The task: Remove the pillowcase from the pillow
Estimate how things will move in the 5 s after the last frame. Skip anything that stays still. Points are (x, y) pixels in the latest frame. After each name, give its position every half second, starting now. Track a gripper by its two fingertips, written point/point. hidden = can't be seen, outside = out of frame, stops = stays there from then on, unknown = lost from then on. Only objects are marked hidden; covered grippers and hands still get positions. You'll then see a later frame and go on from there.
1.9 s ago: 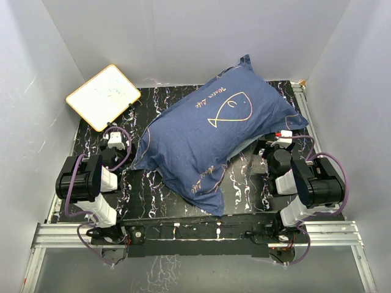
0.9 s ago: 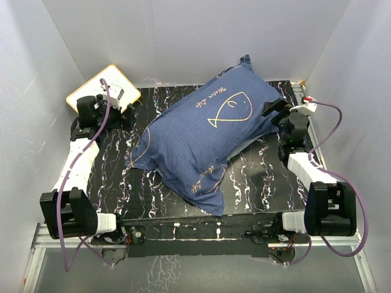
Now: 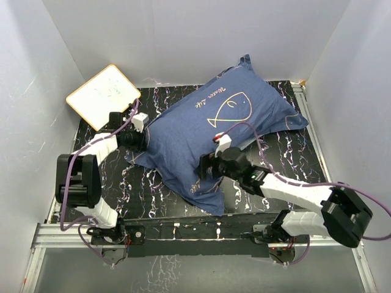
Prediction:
blue pillowcase with fish print: (214, 130) (211, 129) (206, 125) (206, 124) (206, 124) (199, 124) (195, 128) (194, 128) (194, 125) (193, 131) (192, 136)
robot's left gripper: (143, 148)/(146, 149) (120, 122)/(121, 122) (109, 127)/(128, 133) (135, 153)/(150, 161) (139, 156)/(140, 156) (130, 144)/(131, 144) (127, 160)/(128, 160) (124, 162)/(137, 167) (131, 150)/(131, 150) (119, 130)/(120, 130) (121, 121)/(121, 121)
robot's right gripper: (194, 170)/(211, 163) (173, 181)/(187, 174) (147, 165)/(161, 158) (226, 121)/(245, 125) (261, 140)/(280, 150) (244, 154)/(258, 159) (251, 147)/(269, 157) (247, 153)/(264, 161) (254, 143)/(255, 143) (277, 124)/(278, 124) (276, 91)/(278, 92)

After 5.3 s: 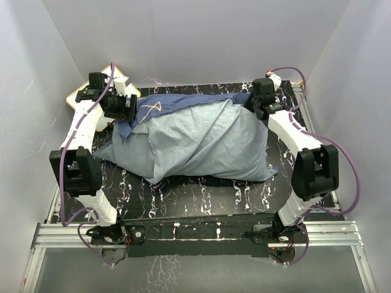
blue pillowcase with fish print: (192, 137) (192, 128) (192, 128) (192, 130) (193, 132) (196, 135) (197, 136) (197, 136) (198, 136) (197, 132) (200, 132)
robot's left gripper: (123, 118)/(139, 120) (122, 115)/(141, 121) (133, 138)/(146, 139) (132, 143)/(135, 143) (129, 128)/(144, 130) (142, 131)/(156, 135) (137, 131)/(138, 131) (136, 125)/(150, 130) (140, 128)/(153, 136) (122, 120)/(129, 124) (139, 104)/(139, 104)
robot's right gripper: (245, 104)/(248, 105) (230, 88)/(248, 92) (158, 111)/(175, 105) (171, 116)/(184, 112) (183, 118)/(188, 117) (184, 128)/(189, 127) (185, 134)/(189, 132) (185, 137)/(189, 136) (185, 137)/(189, 136) (187, 131)/(193, 130) (210, 111)/(225, 108)

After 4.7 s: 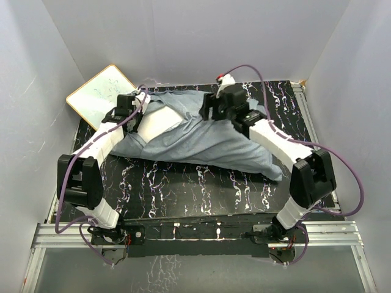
blue pillowcase with fish print: (196, 130) (203, 133) (193, 123) (196, 105) (231, 77) (229, 79) (233, 102) (233, 74) (223, 64) (201, 65) (190, 65)
white pillow: (192, 129) (195, 128) (190, 116) (193, 101) (223, 86) (224, 85) (226, 103) (226, 83) (216, 74) (197, 74) (189, 74)
robot's left gripper: (133, 124)/(134, 125) (144, 87)/(144, 87) (167, 49)/(168, 50) (206, 38)/(206, 39) (220, 47)/(221, 49) (189, 75)/(189, 75) (195, 72)/(196, 73) (200, 56)/(200, 56) (186, 44)/(187, 45) (184, 27)/(185, 28) (187, 39)/(188, 39)
robot's right gripper: (199, 112)/(214, 110) (212, 135)/(226, 131) (197, 140)/(209, 135) (185, 157)/(195, 147) (183, 127)/(196, 118) (197, 132)/(209, 124) (206, 151)/(219, 142) (205, 96)/(226, 89) (196, 70)/(217, 63) (176, 75)/(199, 58) (166, 85)/(186, 62)

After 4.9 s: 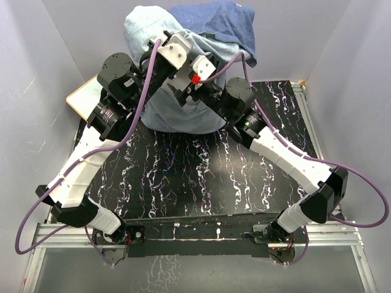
blue pillowcase with fish print: (190, 65) (188, 65) (188, 64) (199, 75) (211, 85) (203, 87) (200, 85) (200, 83) (200, 80) (192, 81) (187, 83)
white pillow: (189, 74) (187, 74) (187, 74) (194, 83) (208, 90) (200, 92) (197, 87) (198, 77) (201, 69) (189, 74) (180, 82)
robot's left gripper: (187, 38)/(187, 39) (187, 41)/(188, 41) (186, 46)/(187, 47) (183, 40)/(183, 41) (187, 36)/(188, 37) (155, 28)/(155, 28) (158, 49)/(163, 53) (133, 55)/(156, 72) (127, 69)/(149, 96) (151, 42)/(168, 66) (153, 51)/(168, 71)
robot's right gripper: (166, 84)/(186, 61) (164, 80)/(182, 55) (169, 67)/(182, 51) (184, 78)/(186, 77) (207, 99)/(209, 97) (214, 103)/(215, 102) (207, 98)/(208, 97) (214, 61)/(216, 60) (219, 51)/(221, 51) (191, 66)/(192, 66) (171, 79)/(173, 78)

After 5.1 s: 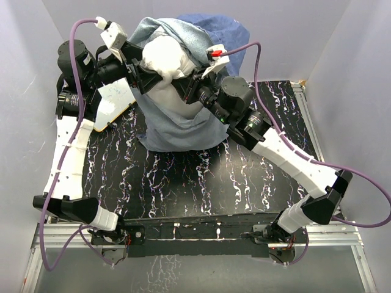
blue pillowcase with fish print: (186, 84) (185, 87) (186, 82) (186, 84) (186, 85) (189, 90) (189, 100) (186, 118) (173, 124) (169, 122) (170, 121)
white pillow: (178, 84) (177, 88) (182, 85) (184, 87) (185, 88) (188, 91) (193, 98) (197, 108) (190, 101) (187, 90) (186, 96)
robot's left gripper: (155, 55)/(168, 75) (159, 65)/(162, 70) (162, 69)/(164, 71) (162, 71)/(164, 73) (162, 79)/(163, 81) (160, 97)/(161, 100) (159, 103)/(160, 106) (161, 99)/(162, 102) (160, 67)/(162, 69) (158, 67)/(160, 69) (160, 75)/(162, 77)
robot's right gripper: (170, 80)/(171, 79) (162, 84)/(164, 84) (193, 67)/(202, 63) (197, 47)/(213, 37) (200, 35)/(210, 31) (232, 22)/(233, 21) (233, 41)/(234, 41) (228, 95)/(229, 95) (215, 117)/(227, 119) (262, 33)/(289, 33) (176, 77)/(187, 46)

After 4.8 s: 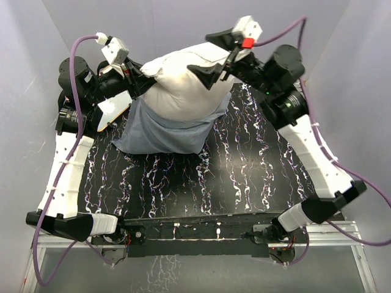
blue pillowcase with fish print: (169, 123) (170, 119) (167, 116) (168, 114) (170, 113) (171, 114) (172, 113) (168, 113) (167, 114) (166, 114) (170, 120)
white pillow: (185, 93) (186, 101) (185, 101) (193, 99) (201, 98) (200, 99) (204, 97) (197, 99) (193, 101) (191, 104) (195, 99)
robot's left gripper: (160, 72)/(161, 74) (160, 79)/(162, 81) (160, 81)/(161, 83) (145, 66)/(162, 84) (148, 81)/(163, 90) (154, 88)/(163, 92) (148, 99)/(148, 99) (142, 83)/(155, 91) (147, 90)/(158, 95) (138, 91)/(147, 93) (136, 98)/(142, 100)
robot's right gripper: (188, 64)/(206, 36) (166, 105)/(168, 73) (157, 115)/(164, 87) (187, 86)/(189, 83) (196, 87)/(198, 84) (194, 89)/(196, 87) (198, 86)/(199, 84) (193, 86)/(195, 84) (184, 90)/(186, 88) (182, 99)/(184, 97) (193, 94)/(194, 92)

